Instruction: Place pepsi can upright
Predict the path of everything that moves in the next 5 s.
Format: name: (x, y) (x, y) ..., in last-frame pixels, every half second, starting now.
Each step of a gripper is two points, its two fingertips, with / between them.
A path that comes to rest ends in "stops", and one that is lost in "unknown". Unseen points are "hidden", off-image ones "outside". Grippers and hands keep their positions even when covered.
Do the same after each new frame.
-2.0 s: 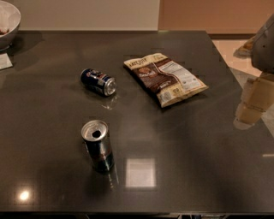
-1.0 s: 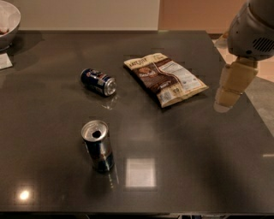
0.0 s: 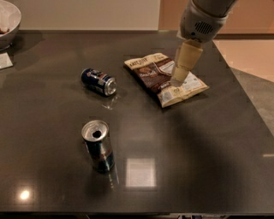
robot gripper: (175, 84)/(179, 35) (150, 83)/(161, 36) (128, 84)/(148, 40) (112, 85)/(139, 44) (101, 86)/(132, 48) (92, 85)/(125, 50) (85, 85)/(117, 51) (80, 86)/(112, 55) (78, 88)/(109, 59) (79, 90)/(107, 64) (86, 87)/(100, 73)

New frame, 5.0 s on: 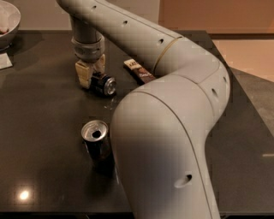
blue pepsi can: (98, 82) (101, 79) (103, 75) (103, 72) (100, 71) (98, 71) (98, 72) (98, 75) (97, 78) (97, 80) (97, 81)
robot gripper: (86, 87)/(100, 73) (88, 84)/(102, 71) (90, 80)/(103, 67) (90, 76)/(102, 63) (88, 74)/(99, 59) (87, 72)/(96, 57) (87, 73)/(95, 58) (88, 76)/(95, 60) (88, 78)/(95, 62) (88, 79)/(95, 64) (88, 81)/(95, 65)

